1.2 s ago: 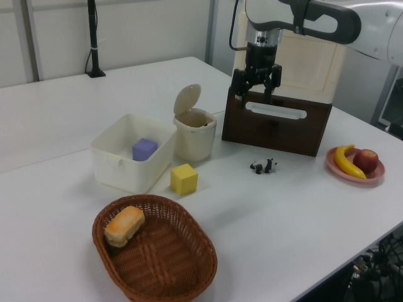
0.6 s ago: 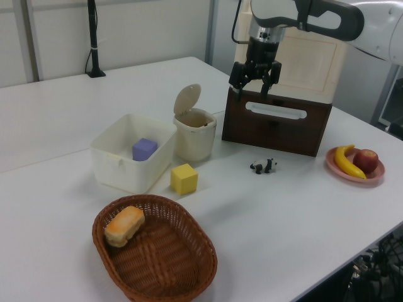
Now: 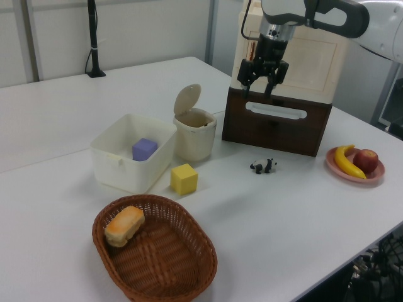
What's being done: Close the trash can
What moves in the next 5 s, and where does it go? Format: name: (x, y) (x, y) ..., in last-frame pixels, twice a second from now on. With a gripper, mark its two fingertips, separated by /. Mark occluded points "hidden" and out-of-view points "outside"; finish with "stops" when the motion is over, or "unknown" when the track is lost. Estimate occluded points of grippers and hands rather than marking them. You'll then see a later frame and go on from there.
gripper: (267, 97)/(245, 97) (235, 80)/(226, 80) (210, 73)/(203, 73) (199, 76)/(192, 76) (189, 82)/(186, 82) (190, 80)/(189, 80) (189, 81)/(188, 81) (188, 78)/(187, 78) (183, 83)/(182, 83) (187, 84)/(186, 84) (203, 92)/(201, 92)

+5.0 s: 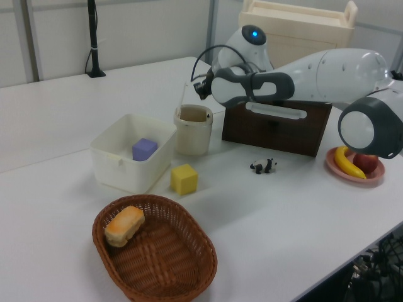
gripper: (203, 93)/(201, 93) (206, 86)/(205, 86) (193, 76)/(191, 76) (177, 86)/(175, 86) (189, 89)/(188, 89) (194, 106)/(193, 106) (205, 110)/(204, 110) (204, 111)/(203, 111) (204, 112)/(203, 112) (204, 111)/(204, 111) (206, 102)/(206, 102)

